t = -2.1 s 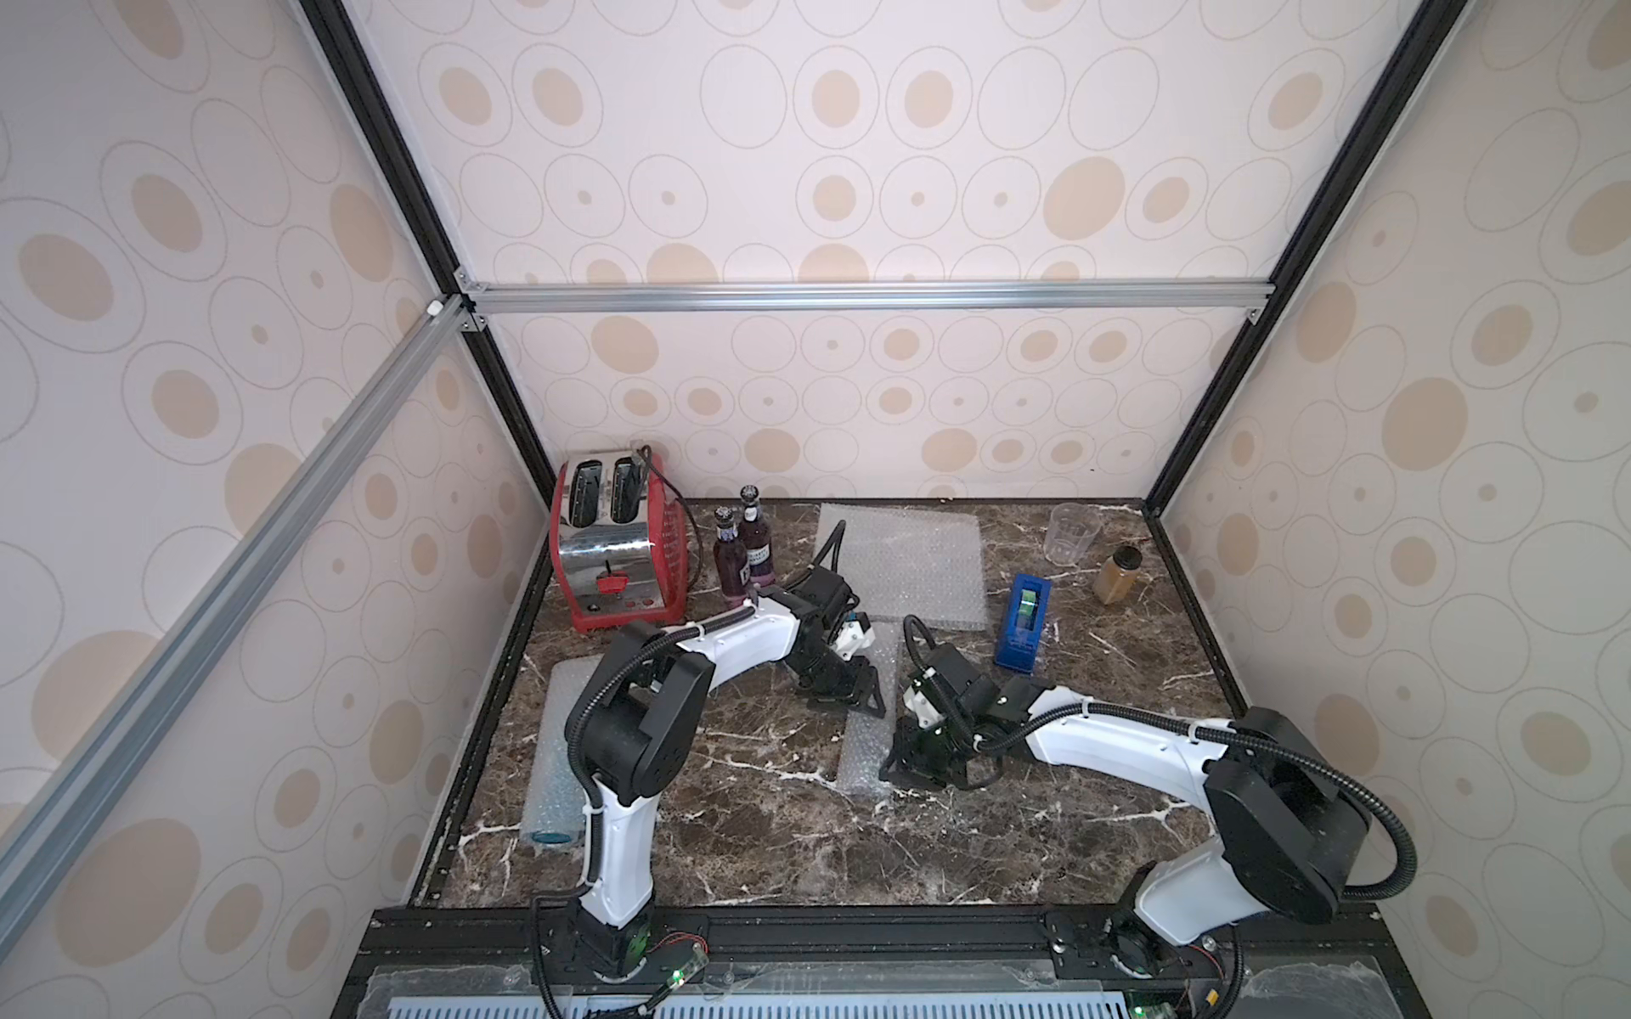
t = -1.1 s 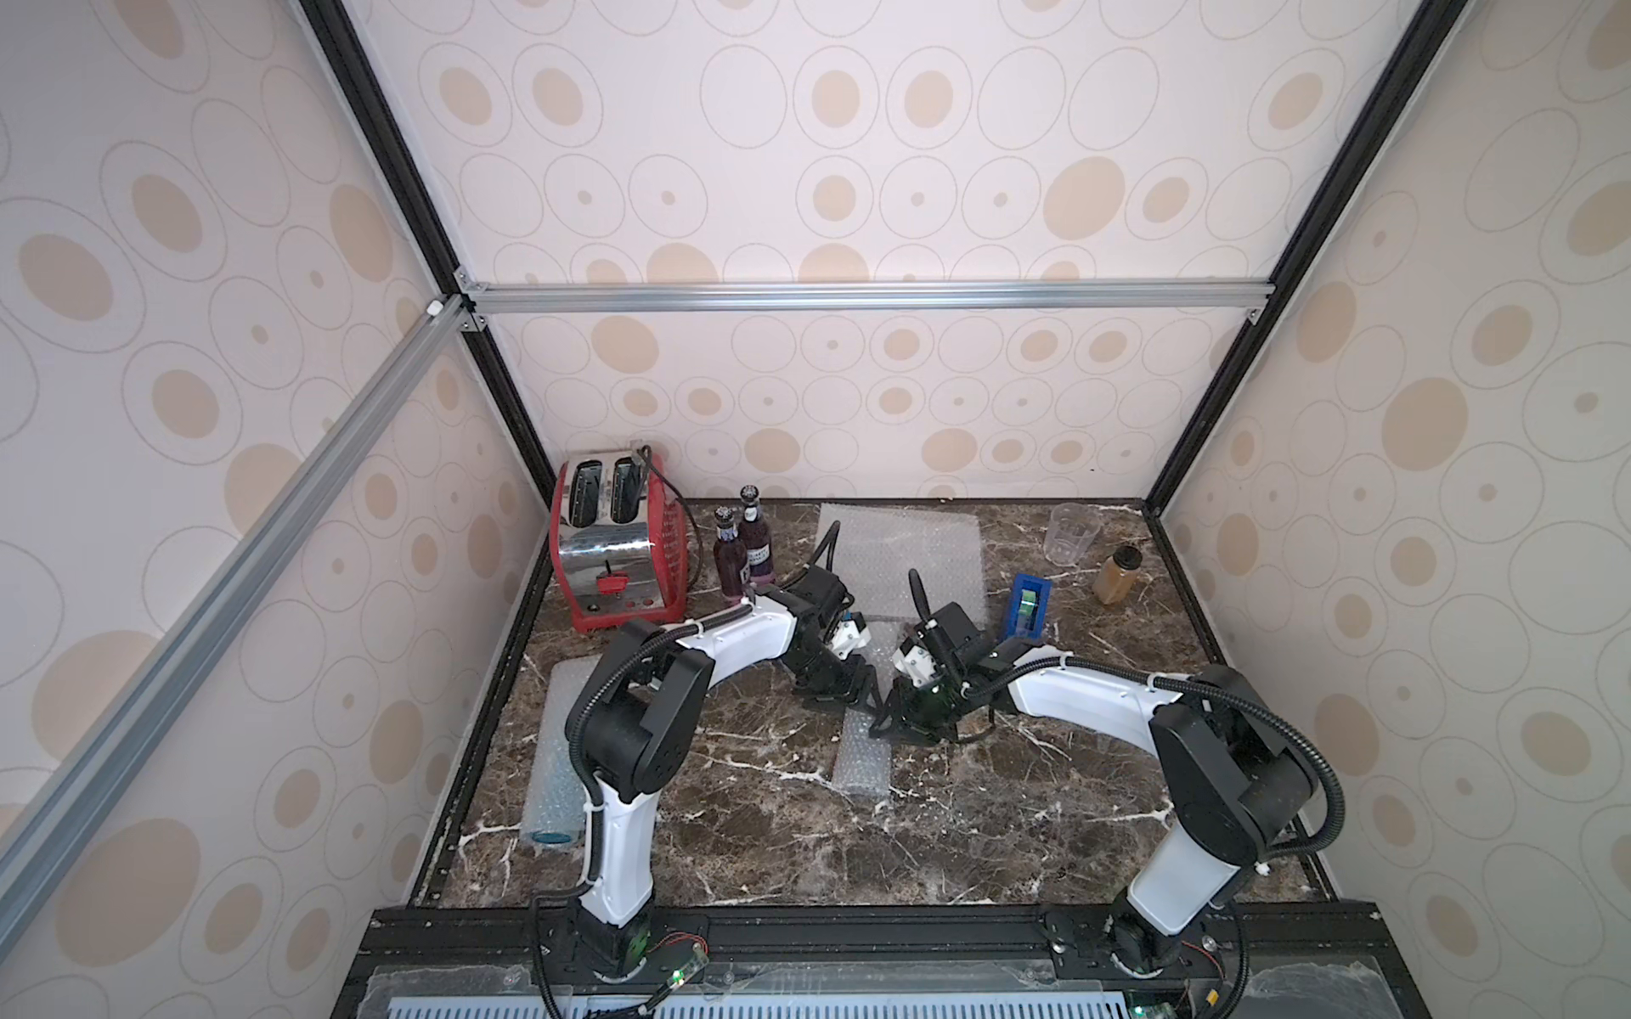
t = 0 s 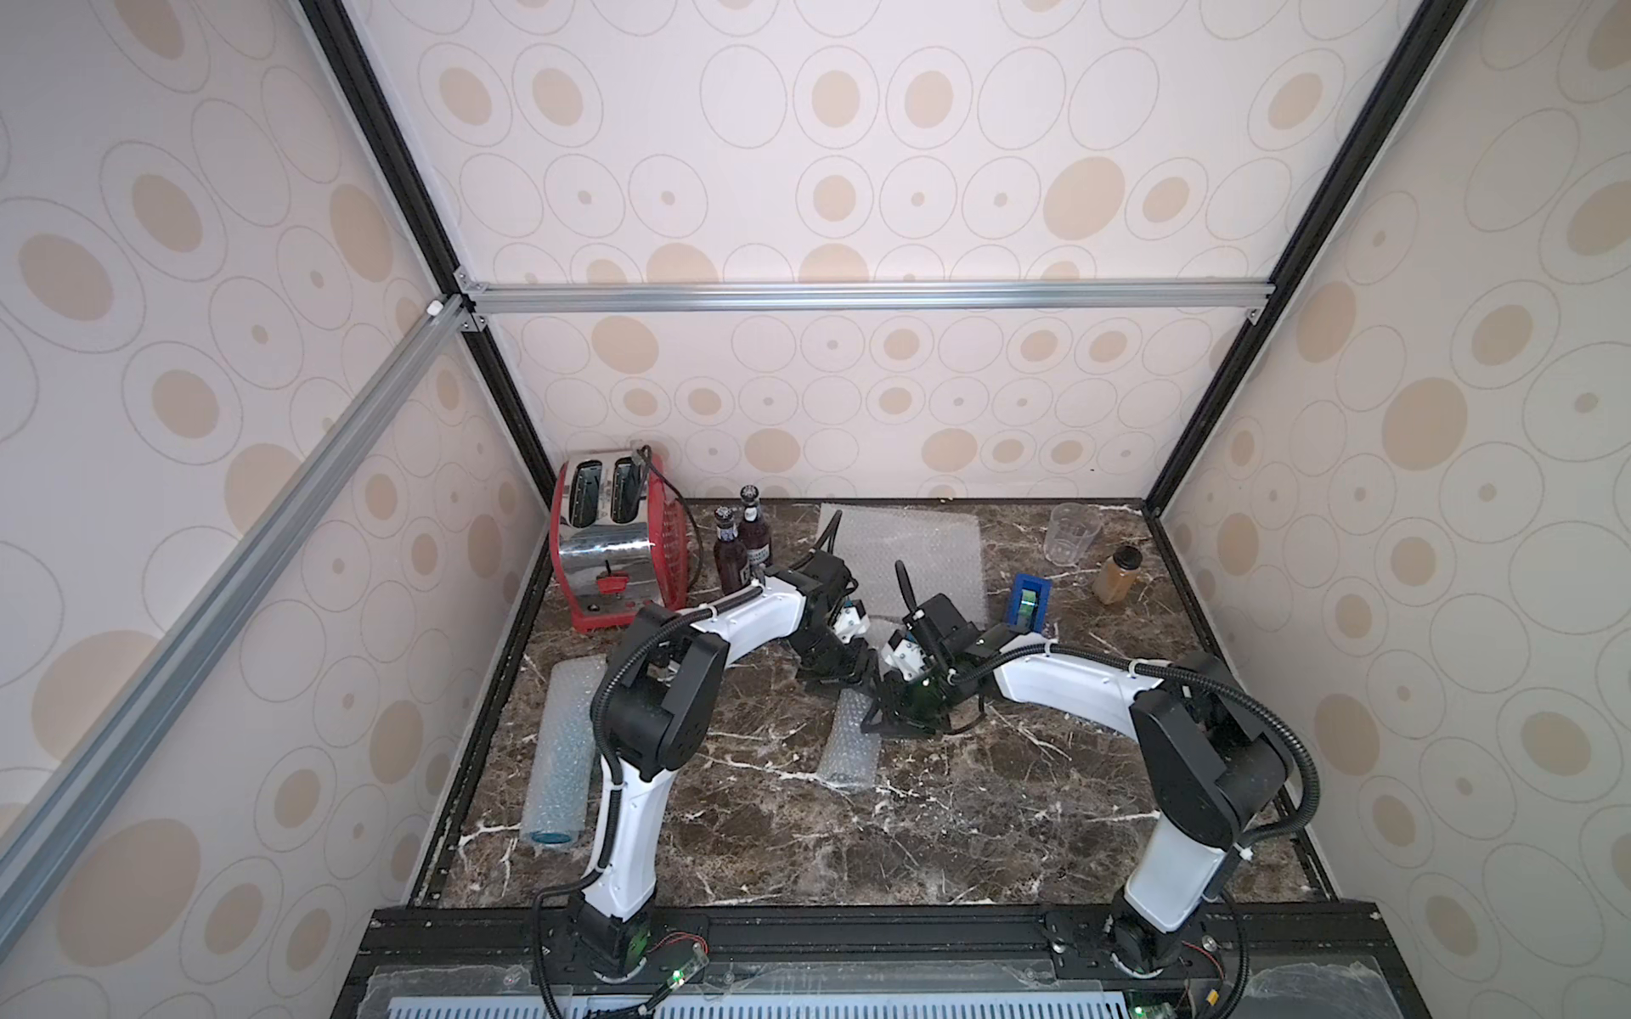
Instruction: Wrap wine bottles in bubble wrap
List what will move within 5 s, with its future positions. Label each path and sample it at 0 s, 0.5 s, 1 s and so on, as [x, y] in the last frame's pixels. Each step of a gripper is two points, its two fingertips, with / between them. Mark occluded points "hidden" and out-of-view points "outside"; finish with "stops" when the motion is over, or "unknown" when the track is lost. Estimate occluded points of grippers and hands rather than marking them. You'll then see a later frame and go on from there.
robot's right gripper: [863, 729]/[881, 734] [952, 653]/[977, 666] [1018, 634]/[1032, 648] [1023, 609]/[1031, 619] [1028, 618]/[1036, 629] [1021, 621]/[1026, 629] [1019, 627]/[1019, 628] [1018, 607]/[1018, 609] [1023, 584]/[1023, 586] [1027, 568]/[1027, 570] [1027, 568]/[1027, 569]

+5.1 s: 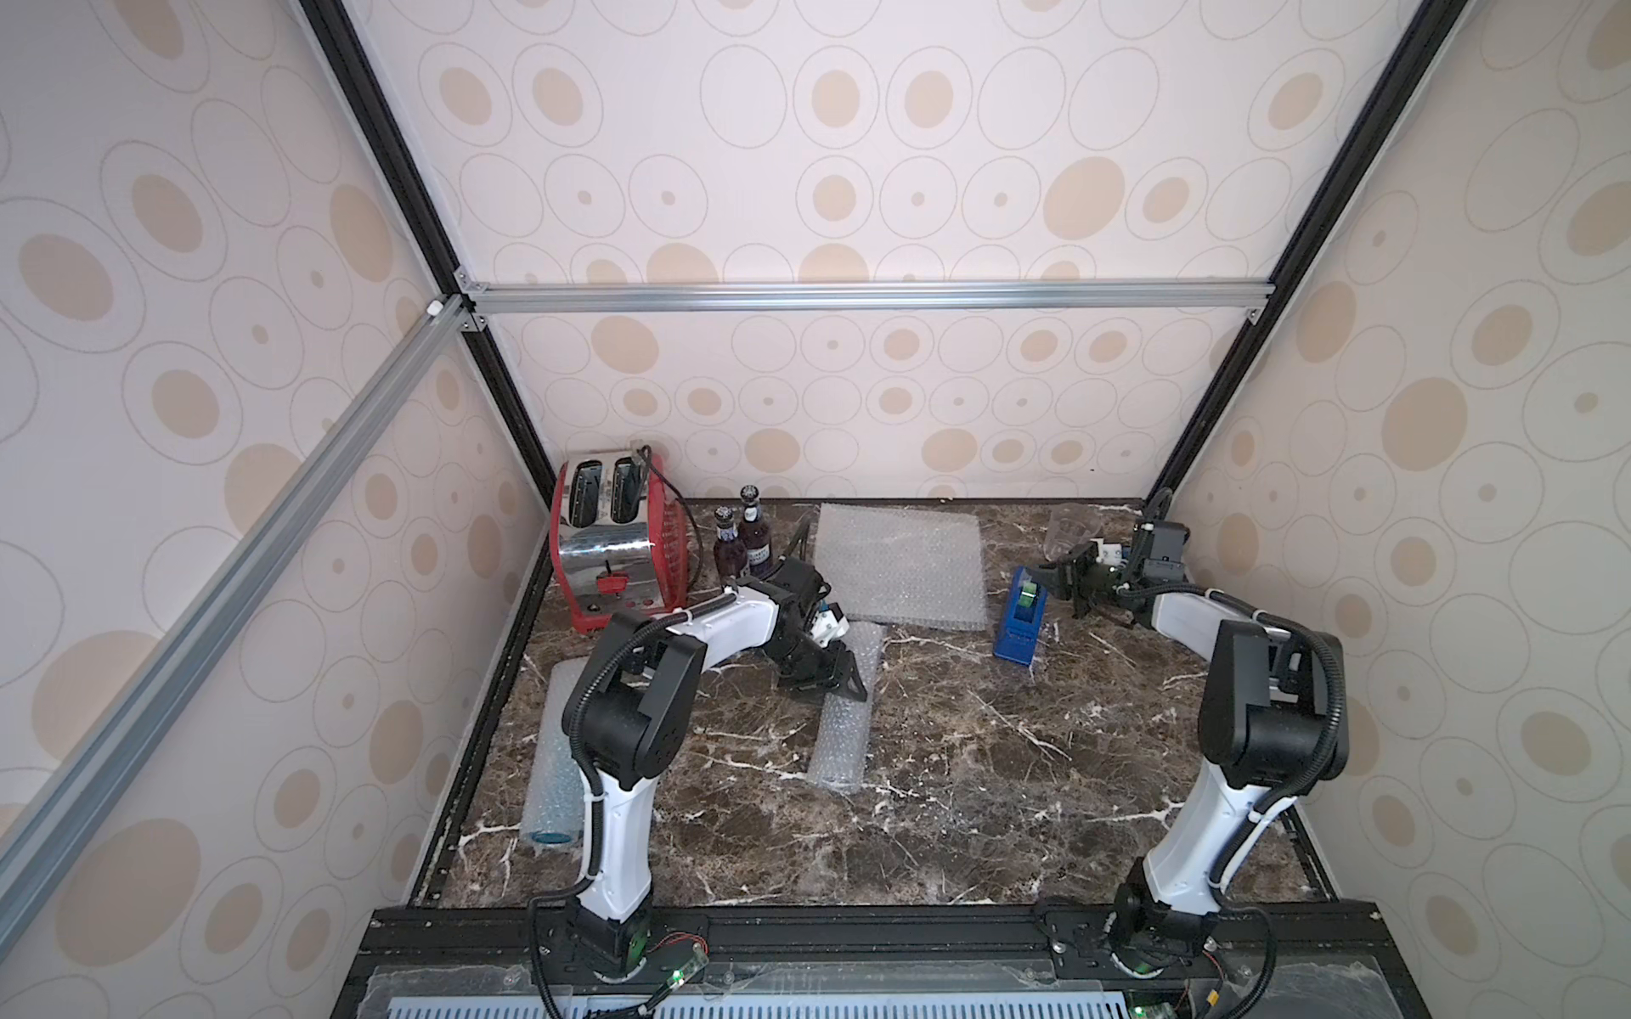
blue tape dispenser: [1019, 616] [1022, 606] [1022, 609] [1012, 611] [1009, 611] [1009, 611] [1009, 611] [1009, 613] [1010, 620] [1015, 636] [1020, 652]
robot's right gripper: [1027, 567]/[1028, 569] [1030, 561]/[1030, 563] [1024, 573]/[1024, 574] [1006, 581]/[1006, 582] [1012, 570]/[1012, 572] [1013, 575]/[1014, 576] [1017, 574]/[1017, 575] [1021, 591]/[1021, 592] [1024, 616]/[1024, 617] [1036, 670]/[1036, 671] [1041, 694]/[1042, 696]

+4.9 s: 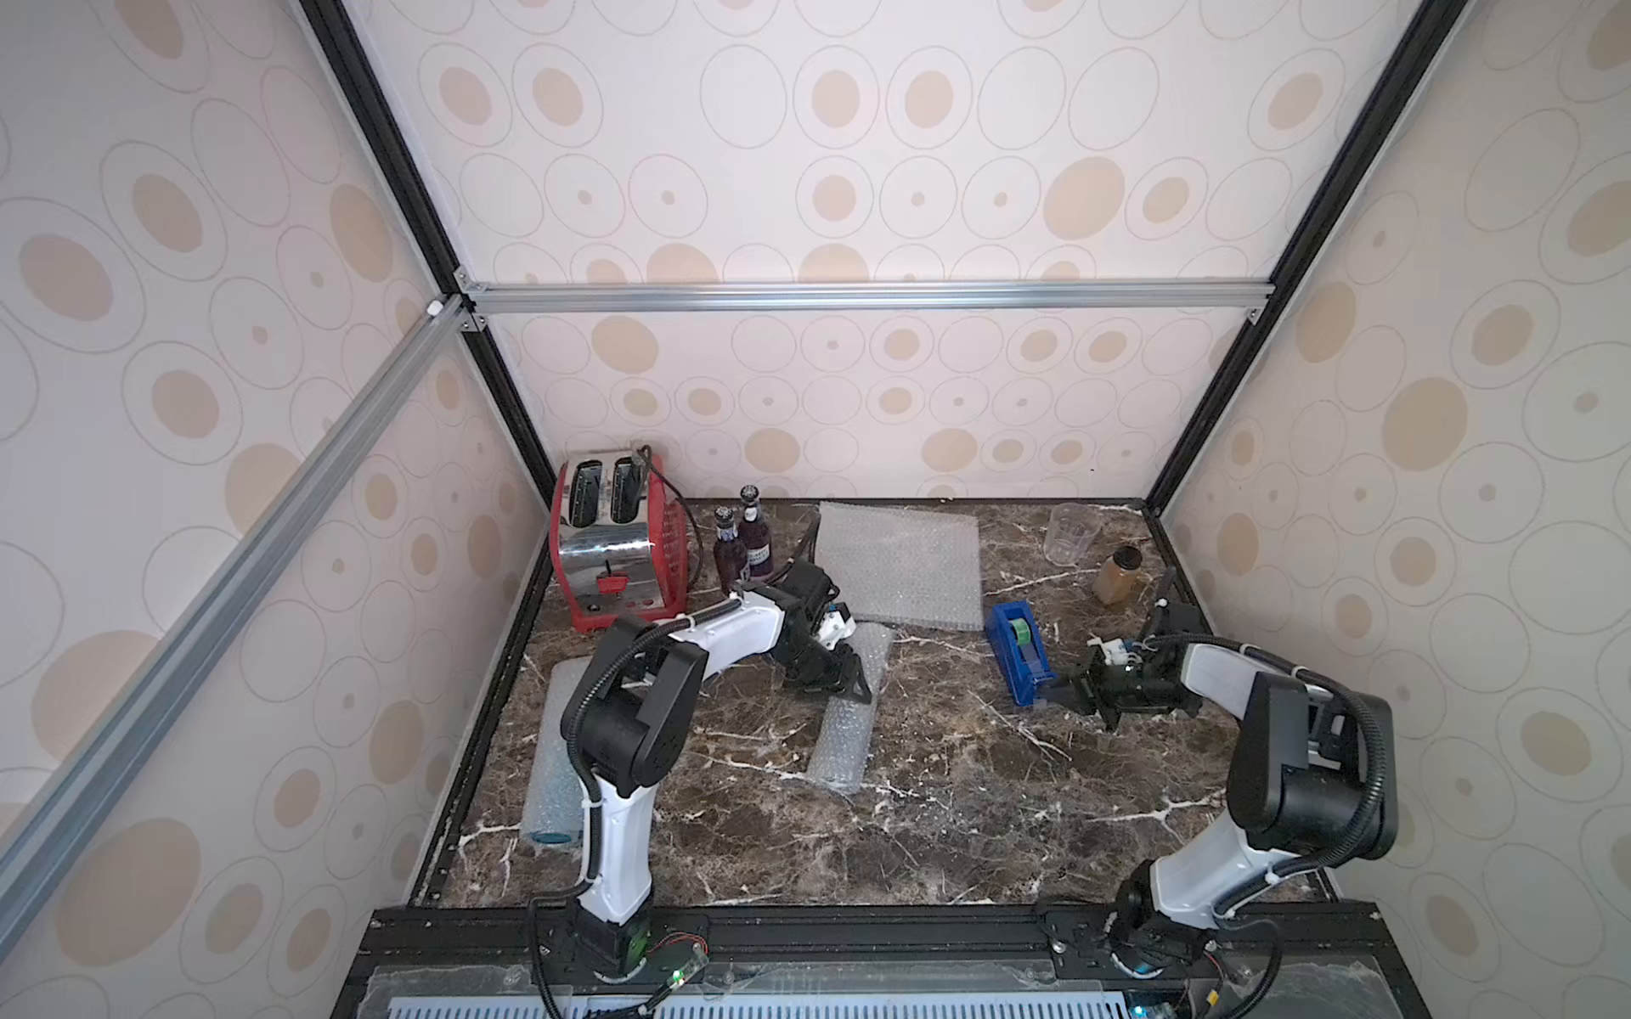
robot's right gripper: [1040, 693]/[1041, 694] [1043, 717]/[1043, 718] [948, 710]/[949, 712] [881, 678]/[882, 679] [878, 693]/[879, 694] [888, 731]/[889, 732] [865, 728]/[865, 728] [868, 731]/[869, 732] [867, 729]/[877, 734] [874, 733]/[889, 739] [902, 743]/[906, 745]

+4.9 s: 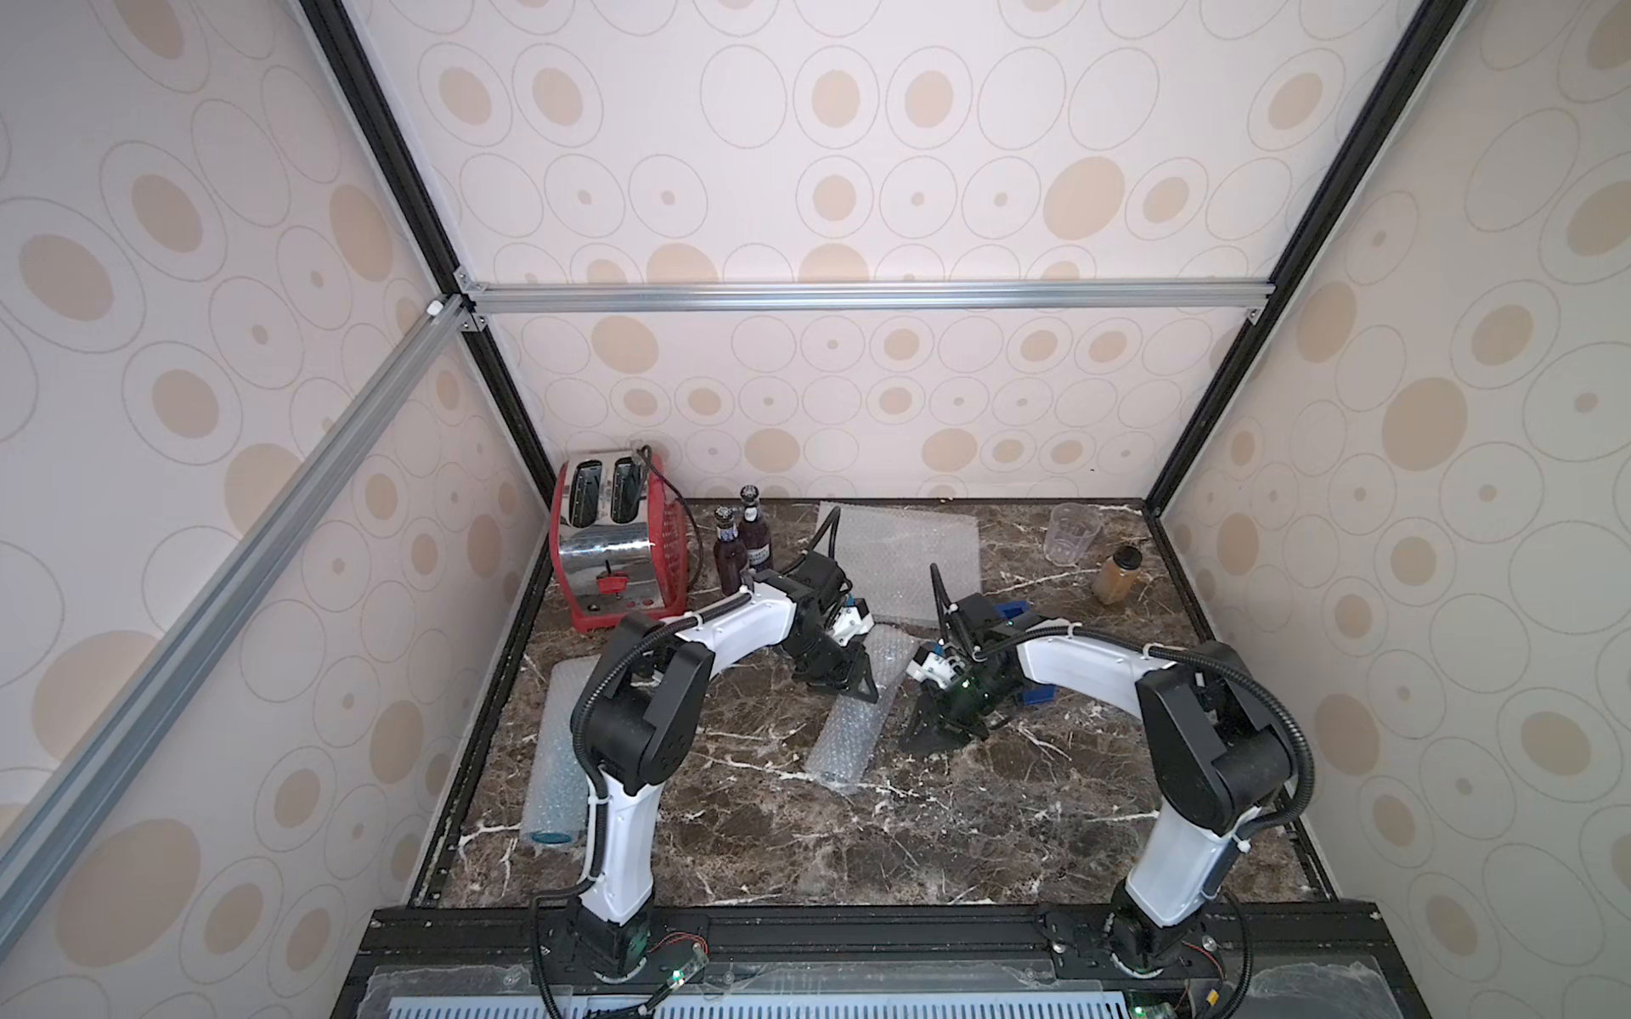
bubble-wrapped bottle: [859, 706] [856, 706] [854, 706] [854, 708] [858, 711] [860, 713] [857, 713] [768, 718] [673, 715] [630, 720] [624, 727]
robot's left gripper: [853, 701]/[873, 703] [853, 702]/[874, 704] [853, 700]/[874, 703] [853, 700]/[874, 703] [841, 709]/[884, 717] [832, 713]/[882, 730] [845, 714]/[874, 725] [775, 739]/[806, 751] [653, 709]/[689, 709] [610, 732]/[646, 732] [590, 709]/[657, 709]
robot's right gripper: [902, 748]/[912, 752] [877, 725]/[879, 726] [869, 734]/[870, 735] [873, 747]/[875, 747] [886, 747]/[888, 748] [942, 713]/[953, 715] [951, 718]/[964, 721] [949, 686]/[963, 689] [941, 658]/[955, 661] [930, 633]/[948, 636] [923, 622]/[947, 627]

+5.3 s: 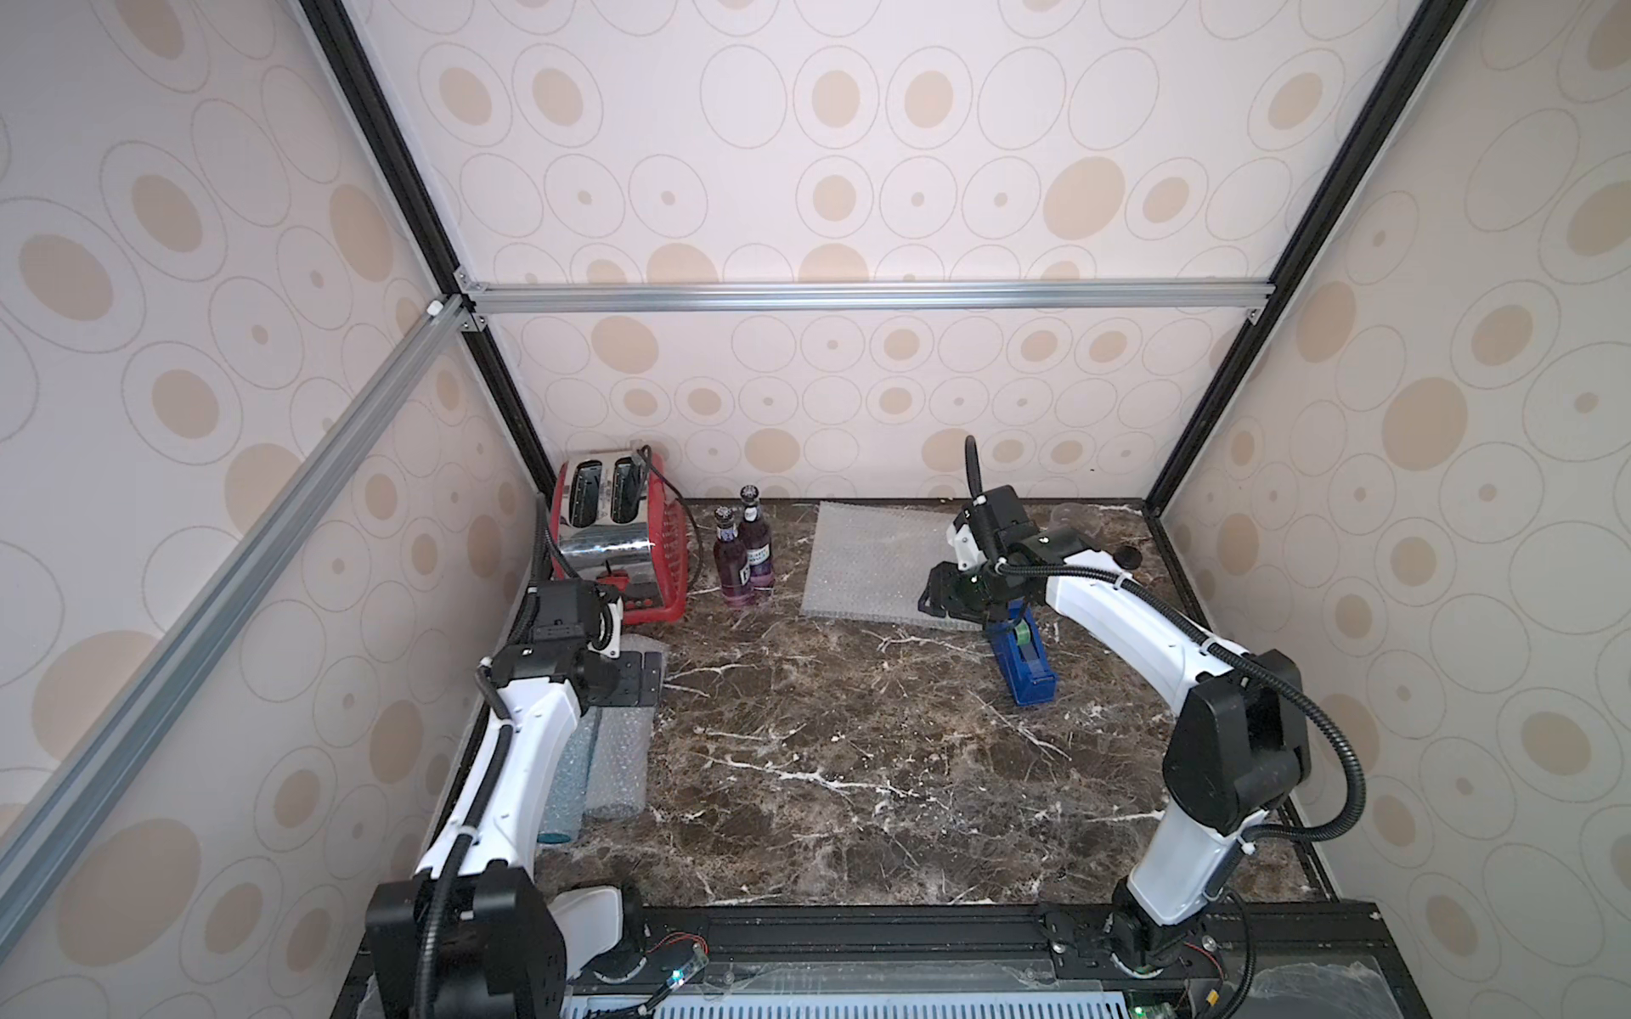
bubble wrap sheet: [894, 566] [894, 566] [894, 566] [894, 566] [894, 566] [898, 563] [901, 566] [894, 582] [894, 664] [894, 688] [904, 700]
robot's left gripper: [580, 681]/[651, 681] [610, 666]/[679, 674] [633, 659]/[697, 671] [638, 659]/[702, 673] [638, 659]/[702, 673] [639, 659]/[703, 673] [640, 658]/[704, 672] [645, 658]/[708, 674] [650, 660]/[714, 678] [619, 674]/[683, 680] [589, 674]/[652, 667]
robot's right gripper: [921, 606]/[949, 611] [924, 578]/[952, 583] [950, 563]/[976, 570] [966, 575]/[982, 581] [960, 580]/[983, 587] [971, 584]/[974, 585] [977, 574]/[979, 575] [955, 591]/[957, 591] [948, 704]/[949, 704] [956, 736]/[958, 736] [985, 709]/[1011, 706]

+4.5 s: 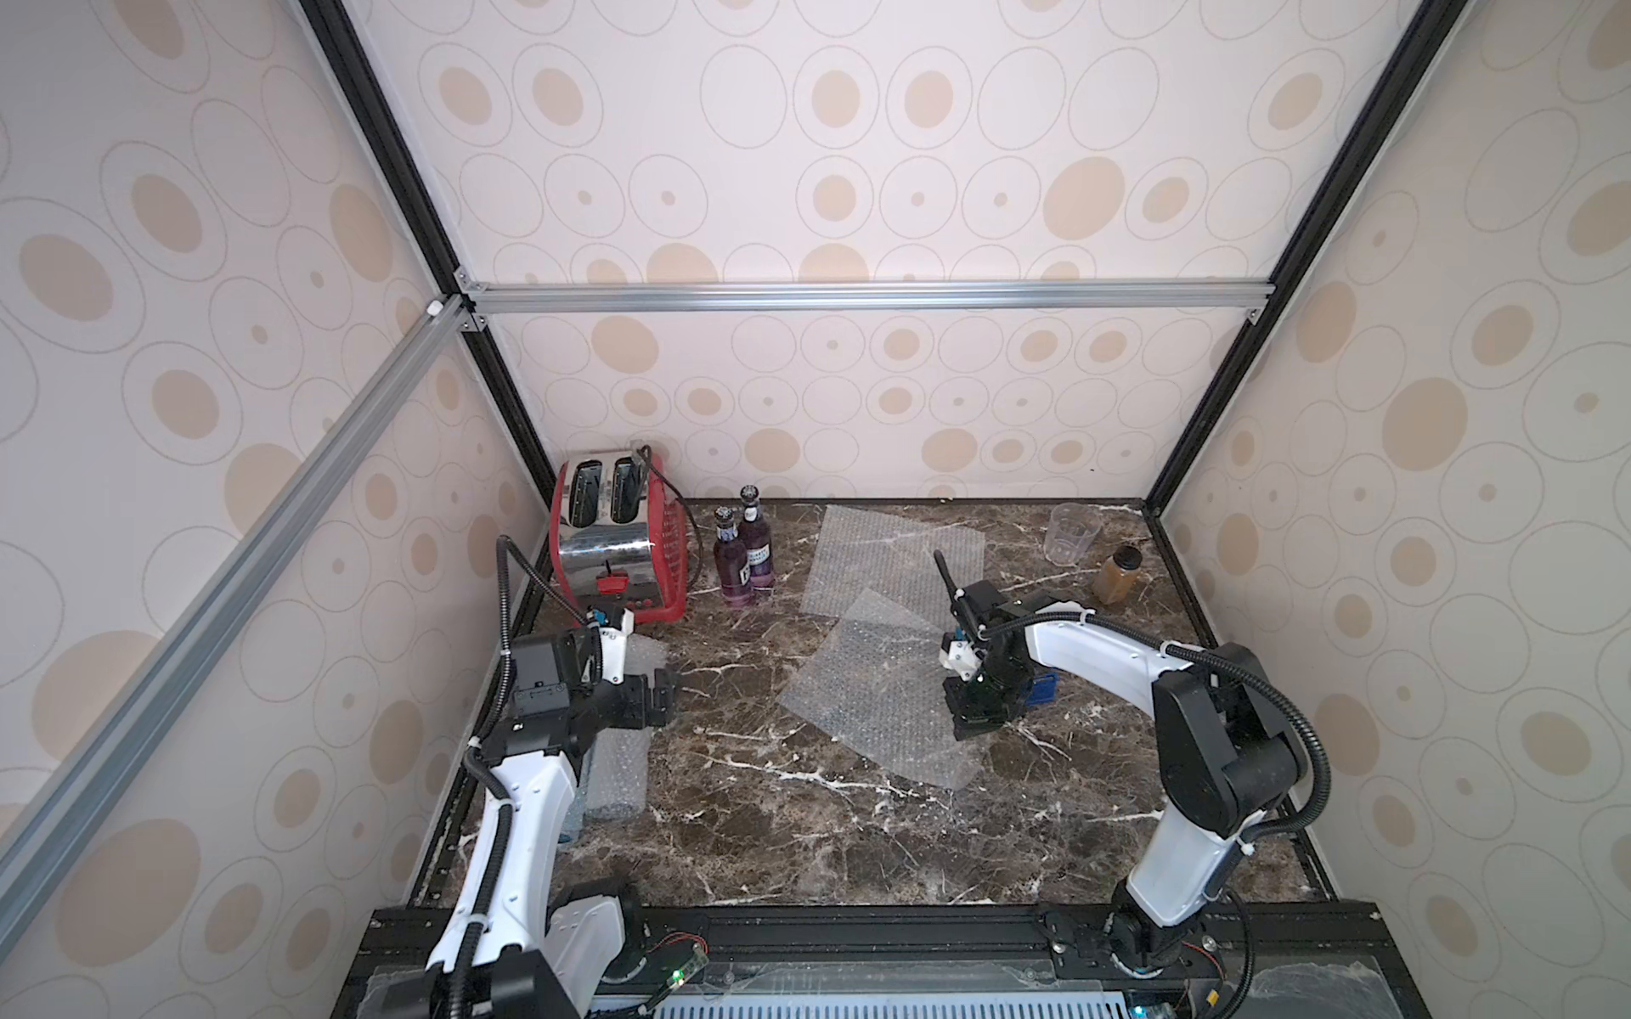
bubble wrap sheet: [894, 688] [905, 701] [895, 697] [853, 702] [864, 706] stops
purple wine bottle: [731, 558] [731, 558] [731, 558] [731, 558] [731, 558] [731, 558] [731, 558] [731, 572] [758, 609] [797, 654] [795, 657]
robot's left gripper: [616, 677]/[679, 680] [589, 671]/[651, 664] [602, 645]/[667, 650] [623, 648]/[686, 660] [638, 600]/[699, 609] [683, 535]/[735, 550] [708, 515]/[742, 529] [723, 523]/[735, 529] [735, 526]/[747, 532] [784, 591]/[794, 595] [777, 590]/[788, 594]
robot's right gripper: [958, 737]/[959, 737] [981, 702]/[1008, 700] [871, 667]/[894, 670] [794, 684]/[814, 684] [826, 676]/[849, 678] [866, 672]/[901, 672] [892, 678]/[935, 676] [897, 677]/[939, 673] [844, 678]/[882, 661] [784, 683]/[818, 660] [784, 683]/[795, 674]

